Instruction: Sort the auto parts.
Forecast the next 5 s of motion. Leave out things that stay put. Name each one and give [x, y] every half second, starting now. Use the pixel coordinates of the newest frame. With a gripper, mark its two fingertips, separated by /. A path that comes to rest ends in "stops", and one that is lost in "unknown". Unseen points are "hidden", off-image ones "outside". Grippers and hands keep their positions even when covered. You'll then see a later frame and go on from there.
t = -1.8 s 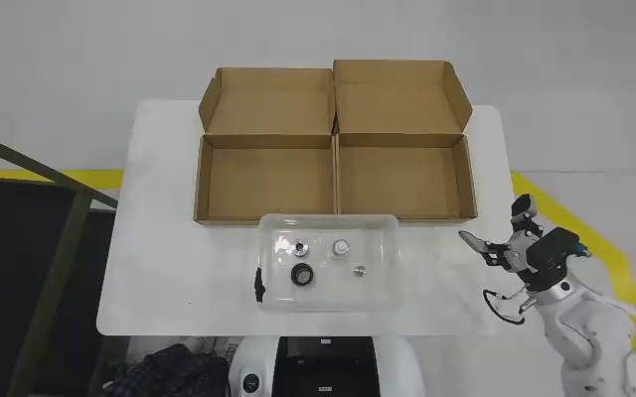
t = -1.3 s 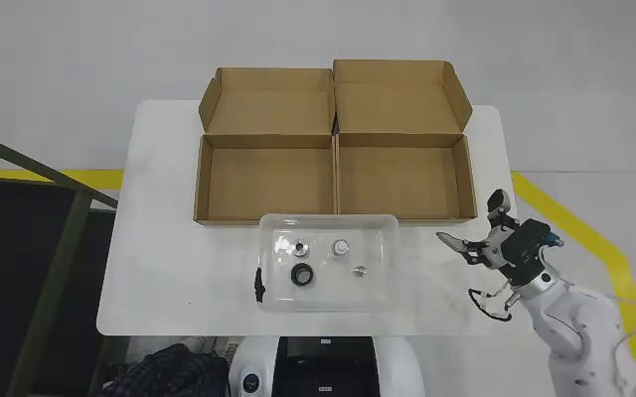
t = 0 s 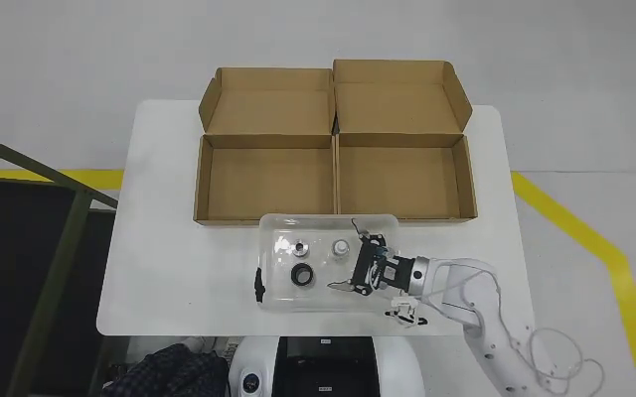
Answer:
white plastic bottle: [341, 249] [341, 249] [340, 249] [339, 247] [336, 241] [365, 212] [385, 193] [377, 193] [370, 193] [366, 185] [370, 168]
robot's right gripper: [328, 289]/[349, 223] [327, 282]/[345, 226] [329, 260]/[337, 236] [328, 257]/[334, 238] [324, 252]/[331, 230] [354, 216]/[364, 191] [390, 198]/[402, 171] [389, 201]/[402, 174] [361, 207]/[372, 184] [356, 187]/[367, 172] [360, 169]/[372, 157]

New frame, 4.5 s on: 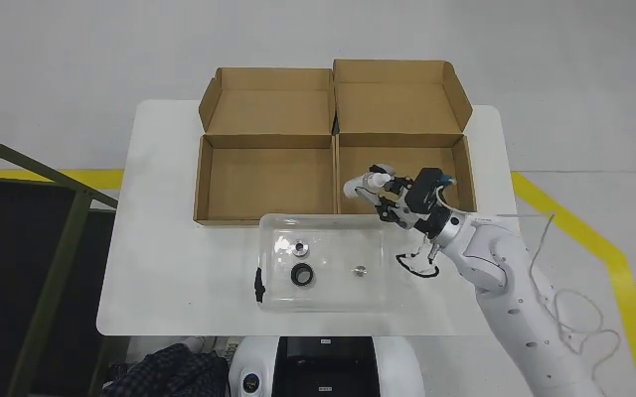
white plastic bottle: [366, 185] [370, 168] [365, 169] stops
robot's right gripper: [356, 187]/[367, 172] [360, 169]/[372, 157] [356, 167]/[368, 156] [353, 171]/[364, 160] [345, 183]/[382, 146] [350, 203]/[393, 151] [353, 263]/[383, 201] [355, 290]/[375, 225] [355, 294]/[371, 233] [354, 282]/[363, 245] [355, 283]/[361, 254]

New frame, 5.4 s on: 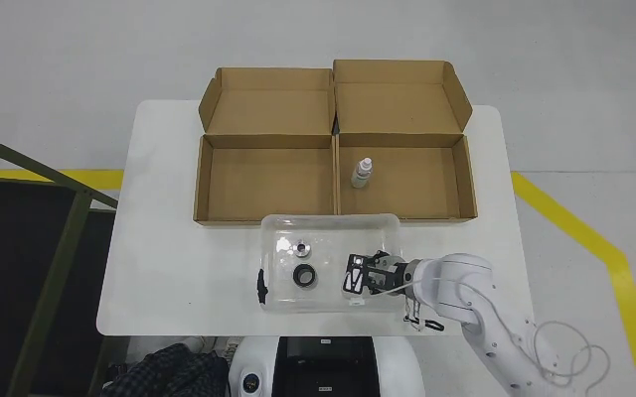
small metal part with beige end: hidden [337, 252] [330, 238] [333, 218] [340, 210] [343, 207] [360, 200] [384, 190] [397, 180] [387, 179] [381, 179]
robot's right gripper: [354, 273]/[356, 264] [339, 263]/[341, 254] [326, 244]/[329, 233] [333, 224]/[337, 212] [342, 215]/[346, 202] [343, 213]/[347, 201] [352, 210]/[356, 200] [385, 191]/[390, 183] [391, 180]/[396, 174] [381, 181]/[386, 175] [371, 186]/[383, 170]

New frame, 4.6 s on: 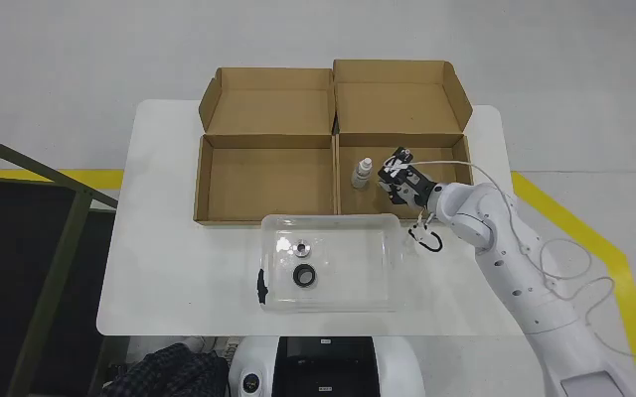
black cylindrical sleeve: [304, 275] [304, 275] [304, 275] [304, 275] [304, 275] [304, 275] [304, 275] [304, 275] [303, 275] [300, 274] [306, 253]
robot's right gripper: [380, 181]/[385, 176] [368, 187]/[382, 168] [370, 190]/[393, 158] [356, 229]/[380, 182] [336, 277]/[348, 224] [323, 293]/[328, 241] [311, 300]/[312, 252] [303, 300]/[302, 259] [298, 293]/[297, 264] [295, 291]/[294, 261] [298, 277]/[298, 244]

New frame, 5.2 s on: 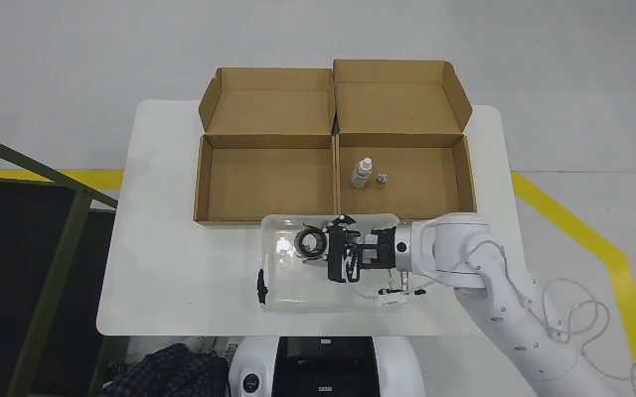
black cylindrical sleeve: [310, 243] [340, 201] [356, 188] [356, 187] [335, 187] [324, 182] [317, 182] [312, 189] [311, 191] stops
robot's right gripper: [304, 261]/[306, 225] [329, 219]/[337, 181] [343, 206]/[354, 168] [342, 204]/[353, 166] [320, 210]/[328, 177] [312, 196]/[323, 167] [307, 195]/[318, 169] [303, 203]/[313, 178] [303, 203]/[313, 180] [302, 203]/[313, 178] [297, 198]/[308, 170]

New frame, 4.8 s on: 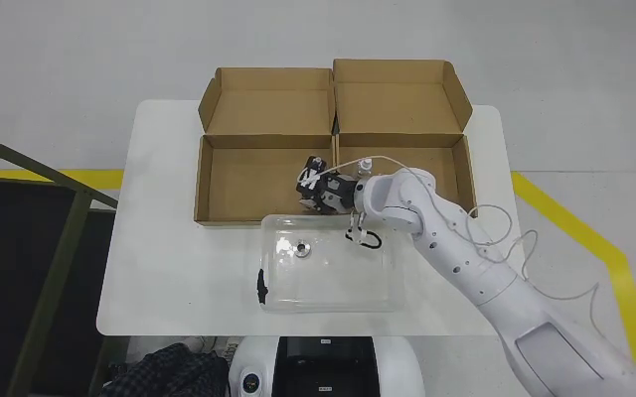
silver metal cylinder: [302, 249] [302, 249] hidden hidden hidden hidden hidden hidden [303, 223] [329, 203] [344, 196]
robot's right gripper: [301, 204]/[312, 177] [289, 210]/[299, 177] [290, 265]/[294, 228] [299, 268]/[302, 232] [297, 263]/[301, 230] [297, 263]/[300, 233] [294, 257]/[296, 242] [290, 258]/[291, 240] [295, 231]/[299, 211] [319, 212]/[326, 188] [335, 205]/[343, 180]

